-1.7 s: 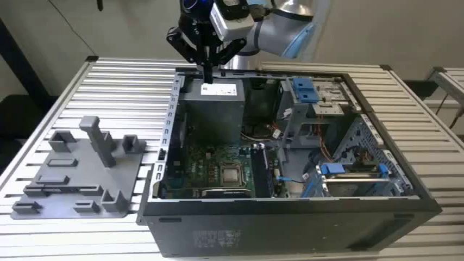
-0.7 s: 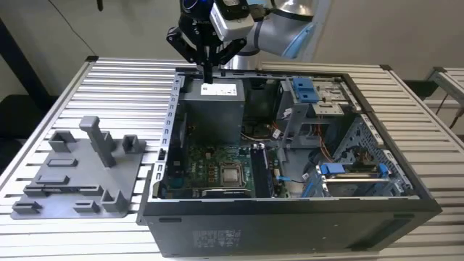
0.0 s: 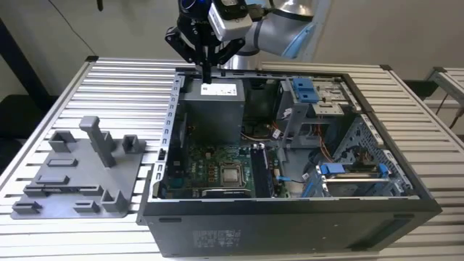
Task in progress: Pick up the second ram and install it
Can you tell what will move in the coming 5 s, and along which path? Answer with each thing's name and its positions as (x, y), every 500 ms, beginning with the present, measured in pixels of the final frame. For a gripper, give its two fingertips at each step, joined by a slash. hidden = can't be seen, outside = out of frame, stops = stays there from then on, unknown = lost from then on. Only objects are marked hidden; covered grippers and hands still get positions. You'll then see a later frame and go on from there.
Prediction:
gripper: (207, 81)/(206, 81) (202, 81)/(202, 81) (197, 81)/(197, 81) (190, 81)/(190, 81) (181, 82)/(181, 82) (173, 82)/(172, 82) (161, 82)/(161, 82) (152, 82)/(151, 82) (139, 82)/(139, 82) (128, 82)/(127, 82) (116, 83)/(116, 83)

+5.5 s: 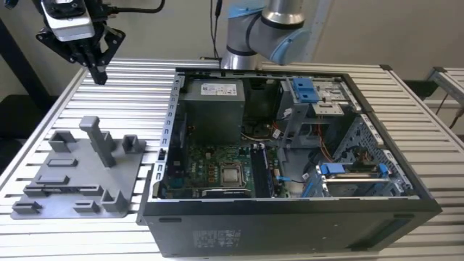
gripper: (103, 83)/(103, 83) (92, 84)/(91, 84) (80, 85)/(80, 85) (67, 86)/(67, 86) (55, 87)/(54, 87) (49, 87)/(48, 87) (46, 92)/(46, 92) (42, 100)/(41, 100) (38, 107)/(38, 107) (33, 117)/(33, 117) (30, 124)/(30, 124)

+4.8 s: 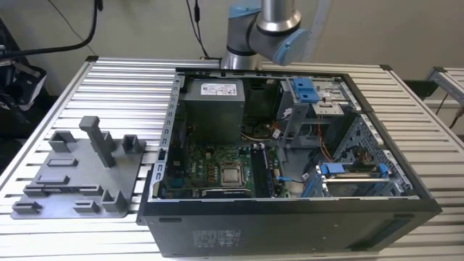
gripper: (32, 121)/(31, 121) (28, 128)/(28, 128) (26, 132)/(26, 132) stops

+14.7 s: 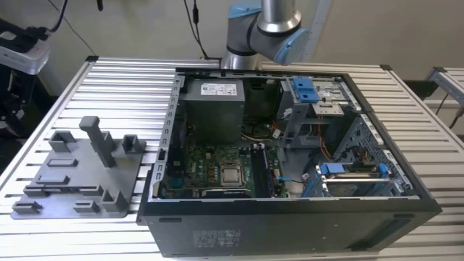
gripper: (21, 135)/(21, 135) (21, 136)/(21, 136) (22, 137)/(21, 137) (22, 137)/(21, 138) (22, 138)/(22, 138) (22, 139)/(22, 139) (22, 139)/(22, 140) (22, 140)/(22, 140) (24, 141)/(23, 141) (26, 142)/(26, 142) (29, 143)/(28, 144)

